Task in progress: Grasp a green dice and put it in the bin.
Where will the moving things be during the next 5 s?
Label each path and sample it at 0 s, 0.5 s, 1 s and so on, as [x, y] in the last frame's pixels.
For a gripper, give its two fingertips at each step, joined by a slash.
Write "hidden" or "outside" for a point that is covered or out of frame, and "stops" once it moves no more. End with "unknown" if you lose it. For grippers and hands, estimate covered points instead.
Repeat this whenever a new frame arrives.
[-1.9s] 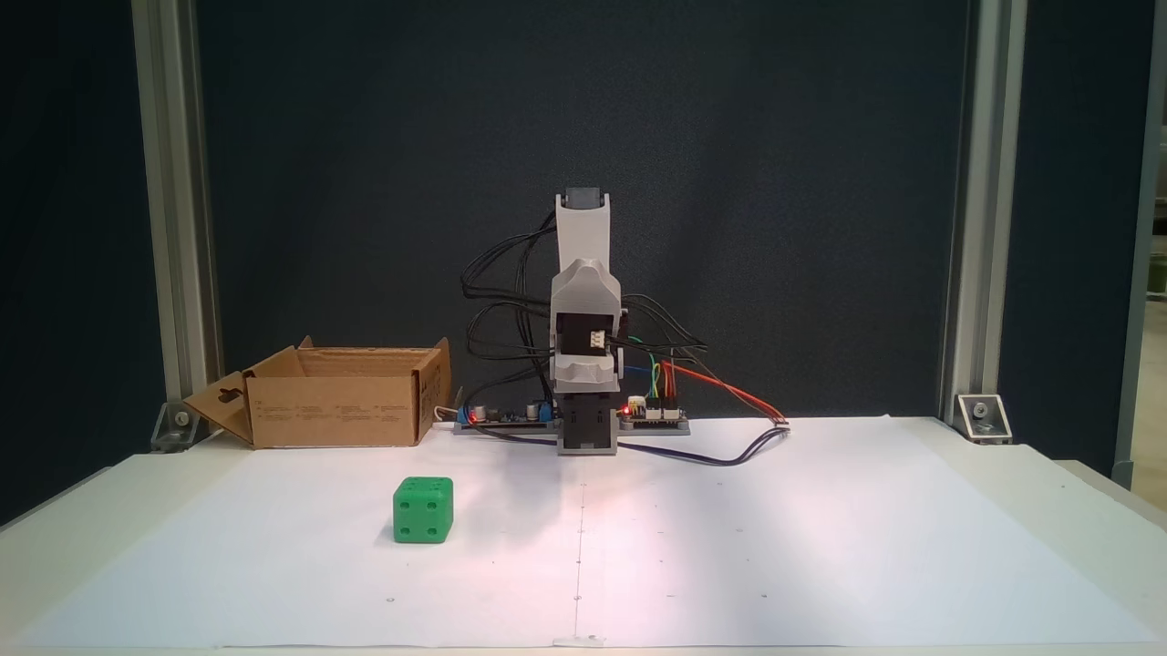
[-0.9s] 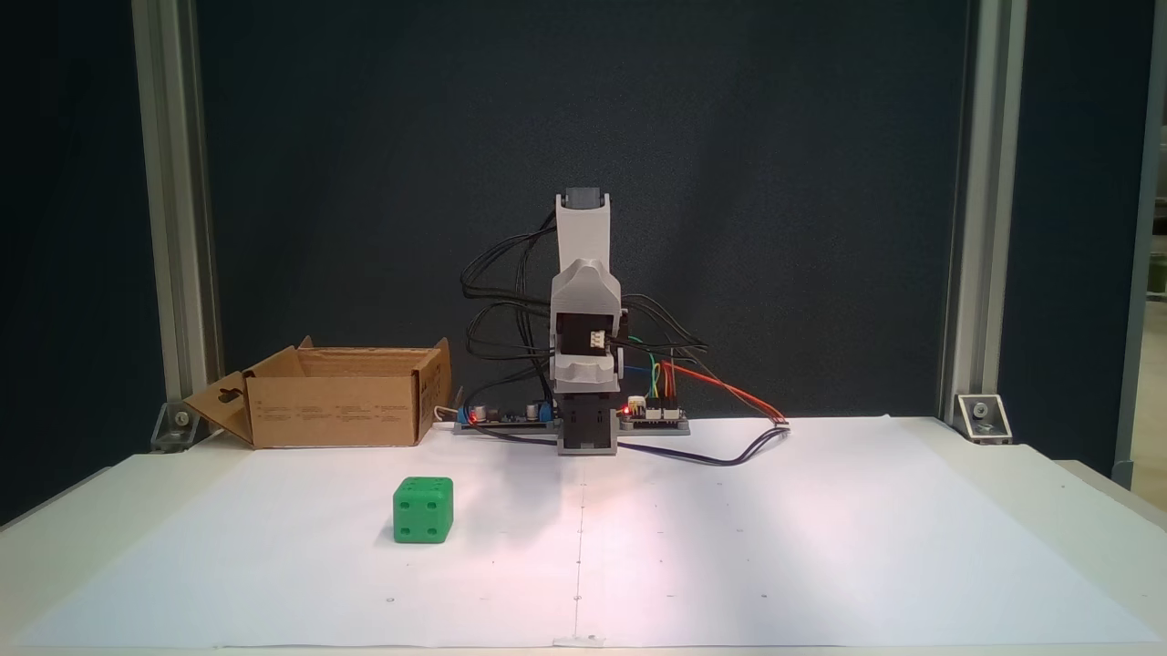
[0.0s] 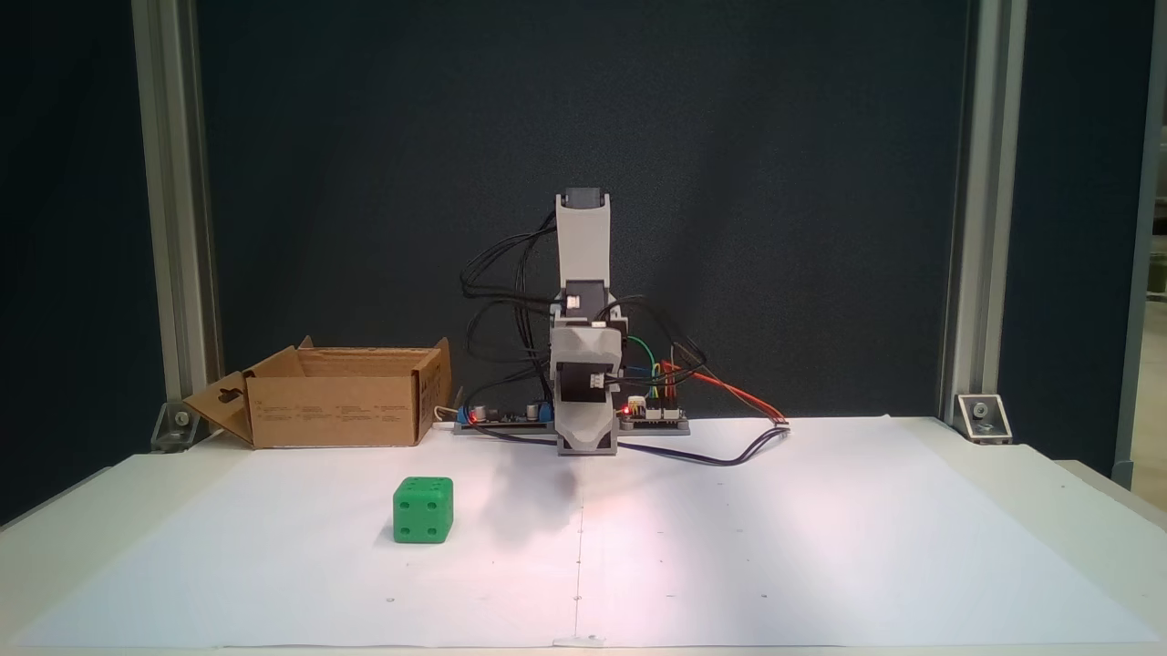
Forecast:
gripper: [609, 271]/[605, 350] [564, 251]/[563, 330] [443, 299]/[473, 338] [414, 293]/[437, 311] [433, 344]/[443, 350] [423, 342]/[429, 357] [420, 366]/[429, 376] [414, 432]/[426, 427] [400, 487]/[415, 479] [392, 501]/[411, 489] [380, 503]/[409, 494]

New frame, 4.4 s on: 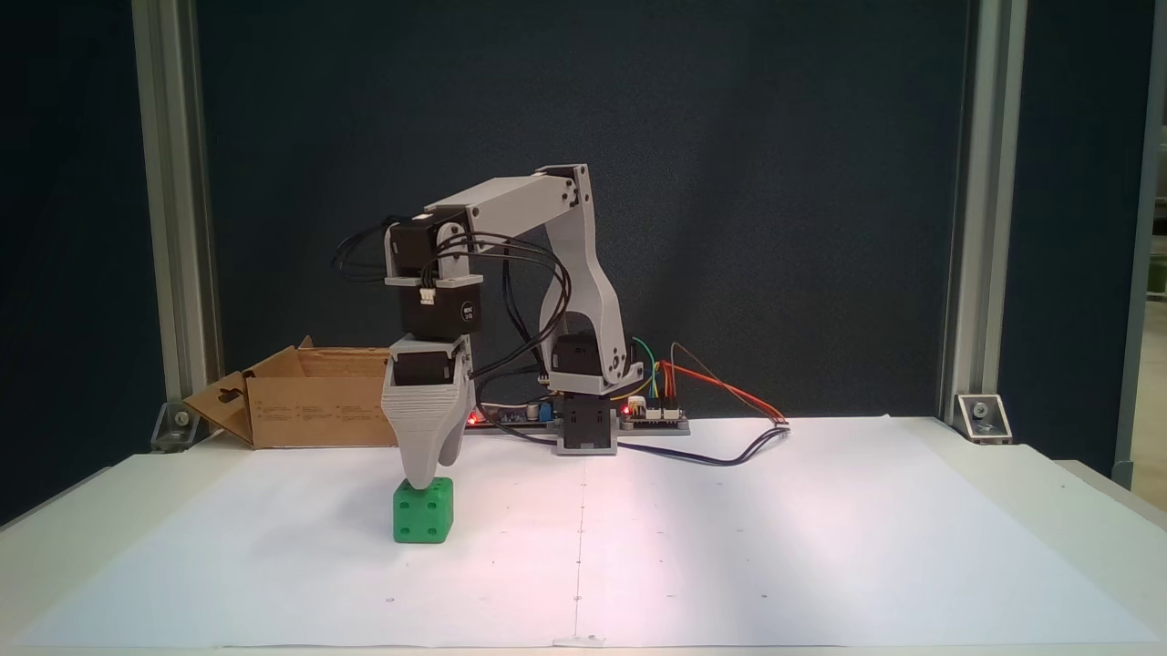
green dice: [423, 510] [423, 510] [423, 510] [423, 510] [424, 509] [426, 507] [422, 469] [396, 390] [363, 328] hidden hidden
gripper: [396, 501]/[414, 489] [385, 505]/[412, 493] [381, 503]/[410, 497] [401, 512]/[425, 503] [386, 542]/[409, 530] [389, 554]/[408, 542] [400, 556]/[410, 550] [341, 361]/[358, 372] [245, 287]/[272, 304] [280, 317]/[307, 328] [282, 349]/[324, 362]

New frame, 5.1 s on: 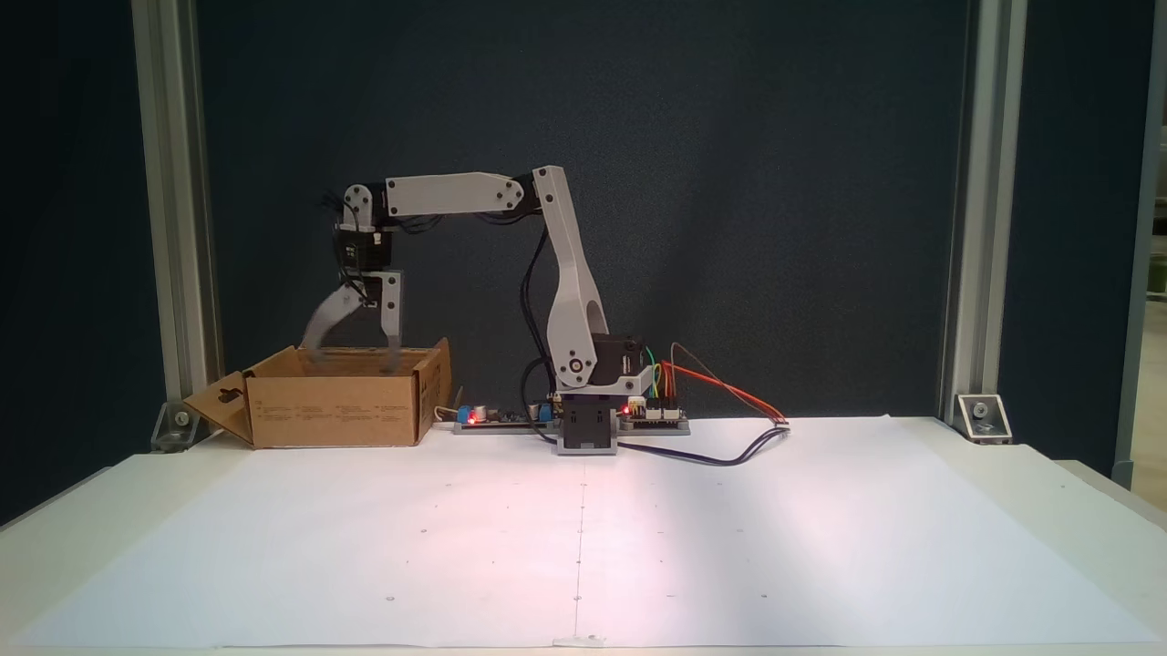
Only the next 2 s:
gripper: [268, 343]/[323, 360] [179, 223]/[225, 278] [434, 172]/[466, 259] [594, 231]/[601, 316] [588, 227]/[596, 313]

